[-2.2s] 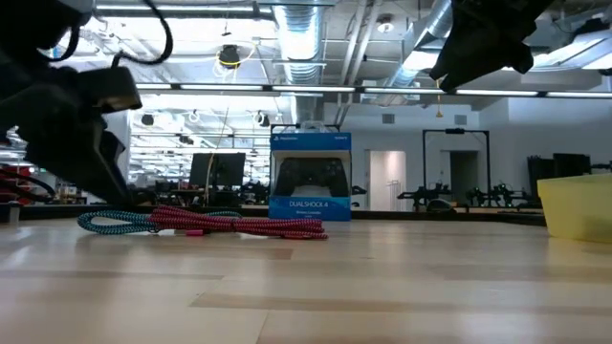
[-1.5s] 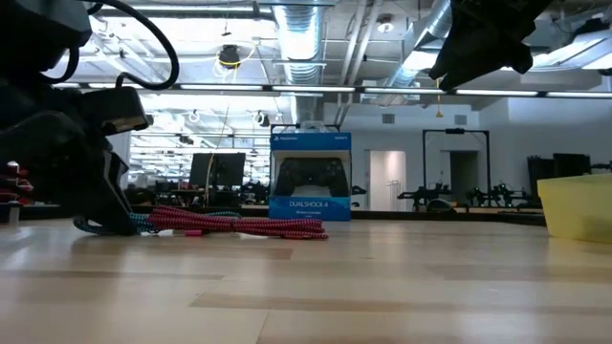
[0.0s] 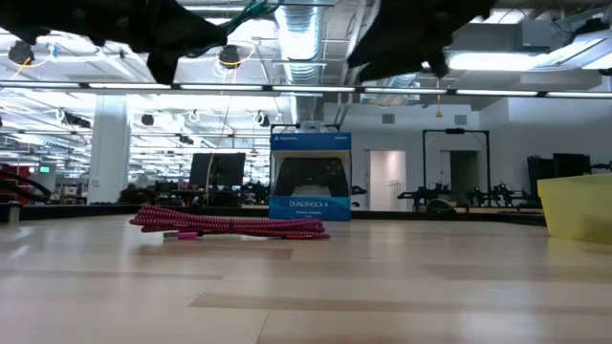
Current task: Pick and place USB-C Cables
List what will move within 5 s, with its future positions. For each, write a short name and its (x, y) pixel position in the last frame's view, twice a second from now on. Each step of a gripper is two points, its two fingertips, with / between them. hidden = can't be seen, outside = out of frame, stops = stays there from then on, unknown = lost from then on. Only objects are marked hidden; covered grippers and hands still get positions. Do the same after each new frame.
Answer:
teal braided cable: (247, 13) (230, 9) (209, 15) (240, 19) (259, 15) (271, 21) (275, 23) (283, 26) (298, 24) (375, 51) (466, 86)
robot's left gripper: (226, 38)/(226, 38) (230, 18)/(230, 17) (209, 19)/(209, 19) (254, 27)/(254, 27) (272, 14)/(272, 14) (278, 29)/(278, 28) (282, 25)/(282, 25) (288, 50)/(285, 40) (287, 58)/(275, 27) (287, 65)/(275, 34) (287, 75)/(277, 46)
robot's right gripper: (352, 61)/(364, 76) (283, 35)/(293, 57) (275, 2)/(282, 27) outside/(281, 22) (275, 1)/(281, 25) (275, 3)/(281, 26) (278, 20)/(279, 21) (281, 34)/(281, 34) (293, 30)/(293, 30) (354, 54)/(354, 54) (458, 100)/(458, 100)

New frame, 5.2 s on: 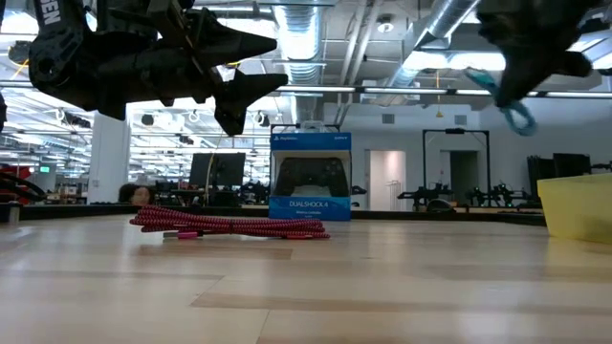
teal braided cable: (503, 100) (536, 109) (569, 117) (596, 132) (601, 157) (601, 161) (593, 161) (583, 162) (582, 162) (590, 161) hidden
robot's left gripper: (287, 77)/(277, 48) (287, 78)/(278, 48) (287, 86)/(278, 56) (287, 88)/(279, 58) (287, 91)/(280, 61) (287, 91)/(280, 61) (287, 91)/(280, 61) (287, 91)/(280, 61) (288, 92)/(281, 62) (287, 97)/(281, 68) (287, 96)/(281, 67)
robot's right gripper: (498, 107)/(498, 107) (586, 118)/(586, 118) outside outside outside outside outside outside outside outside outside

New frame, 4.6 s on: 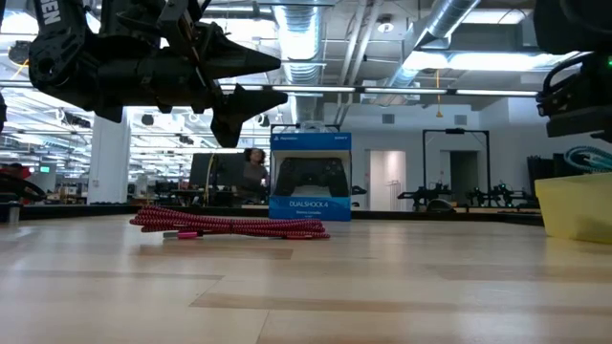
robot's left gripper: (287, 97)/(281, 68) (287, 97)/(282, 68) (287, 97)/(282, 68) (287, 96)/(282, 67) (287, 105)/(283, 76) (278, 143)/(275, 117) (245, 204)/(244, 183) (224, 212)/(219, 184) (234, 210)/(230, 188) (232, 211)/(221, 198) (212, 232)/(200, 229)
robot's right gripper: outside outside outside outside outside (558, 149)/(574, 151) (407, 58)/(415, 74) (349, 23)/(354, 37) (348, 33)/(354, 47) stops

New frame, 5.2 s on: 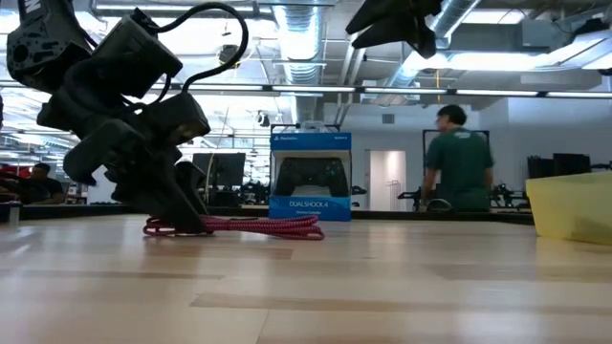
pink braided cable: (234, 226) (242, 219) (260, 199) (273, 136) (285, 73) (256, 10) hidden hidden hidden hidden hidden
robot's left gripper: (208, 237)/(198, 237) (206, 239)/(205, 239) (235, 211)/(235, 210) (271, 159)/(271, 157) (281, 85)/(281, 83) outside outside outside outside outside outside
robot's right gripper: (349, 31)/(356, 47) (355, 39)/(361, 53) (358, 29)/(364, 46) (344, 0)/(348, 17) outside outside outside/(341, 15) outside outside outside outside

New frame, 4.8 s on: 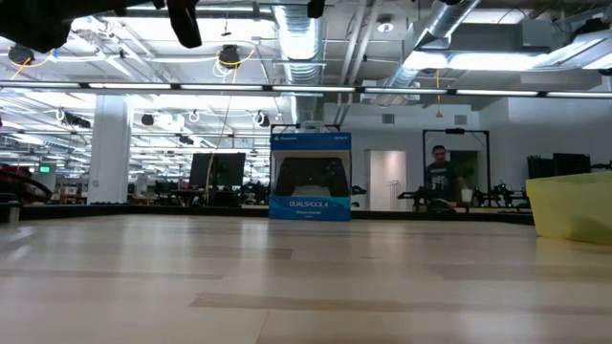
pink braided cable: hidden hidden (228, 3) (281, 11) (432, 59) (533, 76) (575, 114) hidden hidden hidden hidden
robot's left gripper: outside outside outside (255, 41)/(252, 14) (242, 88)/(242, 66) (255, 72)/(253, 49) (268, 78)/(265, 56) (292, 32)/(287, 8) outside outside outside
robot's right gripper: outside outside outside outside (419, 64)/(419, 65) (585, 89)/(587, 90) outside outside outside (479, 118)/(494, 125) outside

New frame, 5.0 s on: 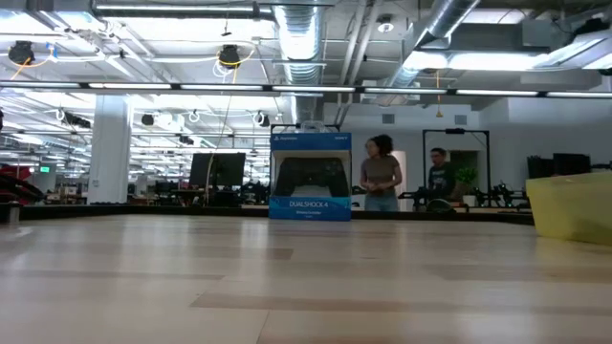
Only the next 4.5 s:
robot's left gripper: outside outside (149, 36)/(143, 13) (162, 79)/(155, 59) (161, 79)/(152, 59) (162, 85)/(155, 66) (162, 83)/(154, 63) (163, 86)/(156, 66) (165, 87)/(159, 69) (165, 88)/(160, 71)
robot's right gripper: outside outside (406, 10)/(406, 24) (405, 59)/(405, 73) outside/(446, 13) (485, 28)/(480, 41) (481, 38)/(475, 53) (485, 34)/(478, 49) (480, 54)/(475, 67) (481, 56)/(475, 70)

